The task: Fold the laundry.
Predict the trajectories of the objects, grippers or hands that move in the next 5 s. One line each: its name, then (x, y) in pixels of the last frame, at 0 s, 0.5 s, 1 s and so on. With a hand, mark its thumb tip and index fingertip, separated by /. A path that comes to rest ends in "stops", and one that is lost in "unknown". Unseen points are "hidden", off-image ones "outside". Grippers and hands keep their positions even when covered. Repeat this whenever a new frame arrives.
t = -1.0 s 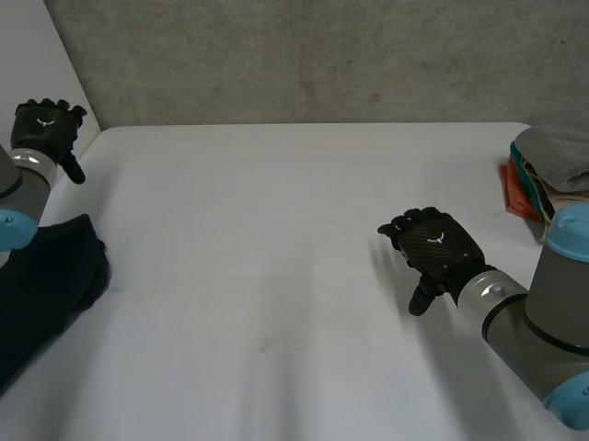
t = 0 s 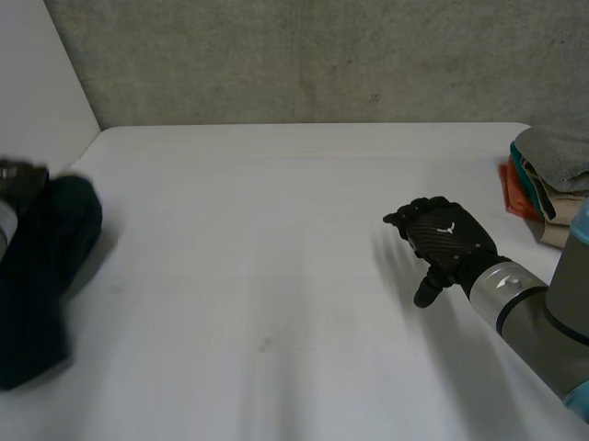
dark navy shorts: (39, 276) (265, 265) (260, 260) (238, 194) (261, 133) (284, 261) (277, 238) (169, 135) (262, 280) (262, 287) (253, 287)
left black robot hand: (51, 216)/(51, 176) (252, 288)/(276, 227) (166, 277)/(183, 181) (162, 166)/(176, 121) (160, 74)/(174, 45) (197, 274)/(222, 207) (178, 291)/(196, 220) (189, 71)/(201, 41) (329, 246)/(373, 174) (179, 362)/(208, 273) (189, 348)/(207, 280)
right black robot hand: (421, 303)/(385, 219) (442, 283)/(411, 199) (390, 299)/(357, 215) (340, 177)/(320, 127) (361, 94)/(342, 48) (396, 278)/(358, 195) (426, 255)/(380, 169) (428, 266)/(391, 175) (439, 269)/(405, 180) (402, 333)/(343, 262) (342, 266)/(318, 209)

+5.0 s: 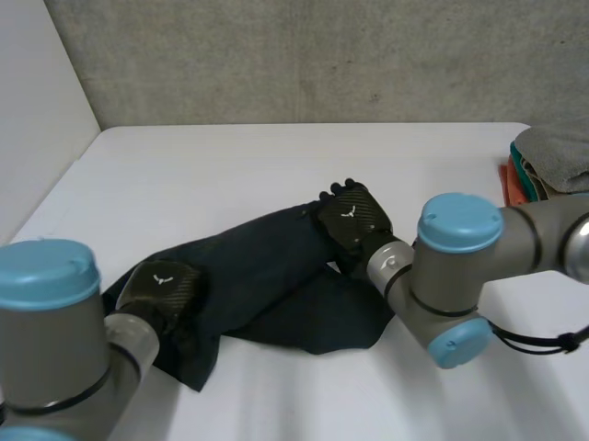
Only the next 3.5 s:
dark navy shorts: (253, 287) (212, 152) (254, 173) (283, 216) (281, 224) (287, 210) (283, 205) (311, 301)
left black robot hand: (189, 348)/(207, 280) (35, 39)/(42, 17) outside (184, 111)/(165, 62) (188, 273)/(196, 219) (194, 264)/(208, 213) (196, 239)/(211, 199) (168, 379)/(195, 333)
right black robot hand: (342, 266)/(318, 209) (370, 92)/(352, 51) (418, 79)/(400, 20) (391, 169)/(375, 86) (393, 304)/(368, 244) (377, 285)/(355, 234) (368, 250)/(350, 211) (433, 356)/(405, 323)

